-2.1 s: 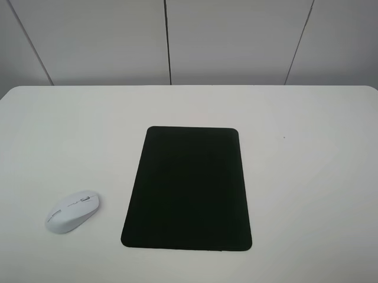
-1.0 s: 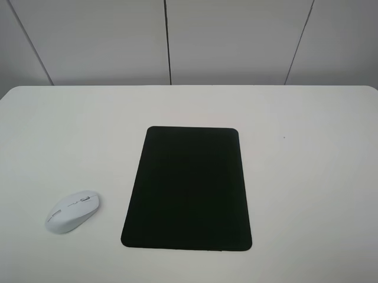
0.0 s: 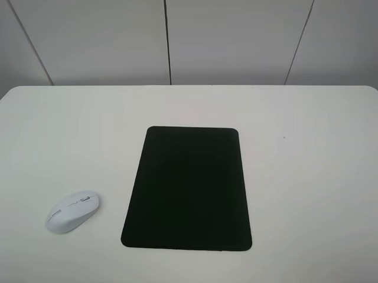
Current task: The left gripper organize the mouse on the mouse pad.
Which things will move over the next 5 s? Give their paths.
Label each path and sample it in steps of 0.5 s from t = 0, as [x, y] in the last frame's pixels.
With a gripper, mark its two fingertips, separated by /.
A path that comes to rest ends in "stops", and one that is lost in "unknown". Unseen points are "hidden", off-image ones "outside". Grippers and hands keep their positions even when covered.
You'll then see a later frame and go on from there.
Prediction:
black robot gripper: outside outside [47, 176]/[66, 209] [52, 182]/[70, 213] [58, 187]/[75, 218] [60, 193]/[76, 222] [60, 197]/[75, 226] [60, 200]/[74, 229] [61, 202]/[75, 229] [64, 205]/[74, 227] [68, 200]/[79, 222]

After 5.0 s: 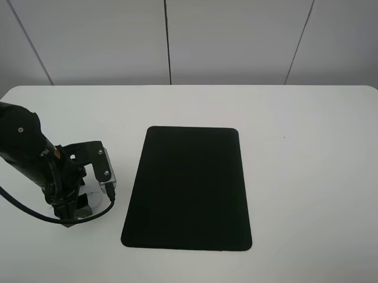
white computer mouse: [76, 205] [74, 203] [80, 196] [109, 175] [138, 153] [164, 157] [190, 160] [194, 163] [193, 168] stops
black robot gripper: [68, 199]/[79, 222] [67, 197]/[78, 220] [72, 190]/[84, 211] [98, 168]/[119, 183] [123, 146]/[153, 155] [149, 152]/[179, 157] [174, 157]/[205, 159] [179, 162]/[210, 162] [178, 166]/[208, 167] stops

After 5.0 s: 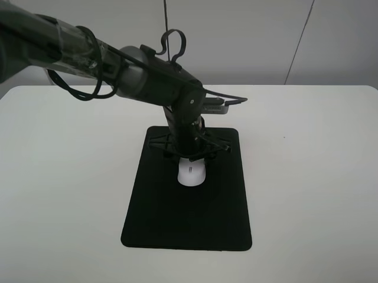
black robot gripper: [177, 166]/[207, 167] [169, 157]/[213, 160] [163, 131]/[215, 136] [157, 80]/[207, 86] [125, 70]/[177, 83] [21, 81]/[72, 84] outside outside outside outside outside

